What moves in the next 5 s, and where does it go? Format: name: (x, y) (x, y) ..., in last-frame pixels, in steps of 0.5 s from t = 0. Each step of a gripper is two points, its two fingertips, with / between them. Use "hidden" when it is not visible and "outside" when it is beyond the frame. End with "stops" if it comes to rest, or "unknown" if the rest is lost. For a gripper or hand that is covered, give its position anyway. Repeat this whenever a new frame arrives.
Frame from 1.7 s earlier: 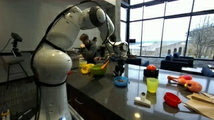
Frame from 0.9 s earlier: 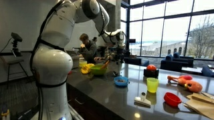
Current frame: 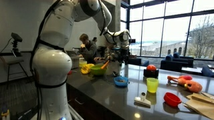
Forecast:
gripper: (121, 66)/(126, 65) (118, 71)/(123, 71) (111, 74)/(118, 75) (102, 73)/(110, 74) (102, 73)/(109, 74) (104, 73)/(111, 74) (106, 73)/(114, 75) (105, 70)/(113, 70) (107, 69)/(114, 70) (110, 71)/(117, 72) (108, 74)/(116, 76)

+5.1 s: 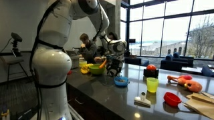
gripper: (108, 74)/(115, 76) (108, 74)/(115, 76) (109, 74)/(116, 75) (110, 72)/(117, 73) (113, 72)/(121, 73) (113, 72)/(121, 73) (110, 72)/(118, 74) (110, 73)/(118, 75) stops

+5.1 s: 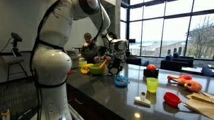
gripper: (109, 73)/(117, 75) (103, 68)/(110, 70) (105, 68)/(113, 70) (112, 69)/(120, 71) (109, 69)/(117, 72) (113, 71)/(120, 73) (112, 74)/(119, 75) (111, 77)/(119, 77) (112, 77)/(118, 77) (114, 78)/(116, 78) (114, 77)/(116, 77)

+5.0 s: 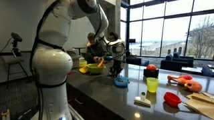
metal spoon: (114, 75) (117, 70) (120, 68) (122, 66) (121, 68) (120, 71) (118, 73) (119, 74) (121, 74) (122, 74) (122, 76)
gripper: (114, 77)/(116, 77) (117, 72)/(119, 72) (121, 69)/(123, 68) (122, 66)/(125, 66) (121, 63)/(124, 63) (117, 69)/(121, 69) (116, 71)/(120, 72) (117, 72)/(120, 73) (119, 72)/(122, 72) (121, 71)/(124, 71) (122, 74)/(125, 74)

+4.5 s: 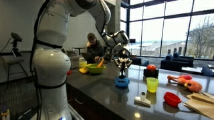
metal spoon: (122, 74) (122, 76) (122, 78) stops
gripper: (121, 71)/(124, 72) (122, 74)/(125, 74) (122, 76)/(125, 77) (122, 77)/(125, 78) (121, 77)/(124, 77) (120, 77)/(123, 78) (120, 78)/(123, 79) (121, 81)/(124, 81) (121, 83)/(124, 83) (121, 83)/(124, 84) (122, 80)/(125, 81)

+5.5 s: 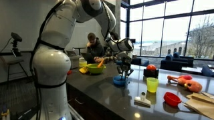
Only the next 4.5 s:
gripper: (122, 79)/(125, 80) (121, 80)/(124, 81) (119, 80)/(122, 82) (118, 79)/(125, 82) (117, 78)/(127, 81) (114, 81)/(125, 84) (115, 83)/(122, 85) (116, 84)/(121, 85) (119, 84)/(119, 85) (119, 84)/(119, 84)

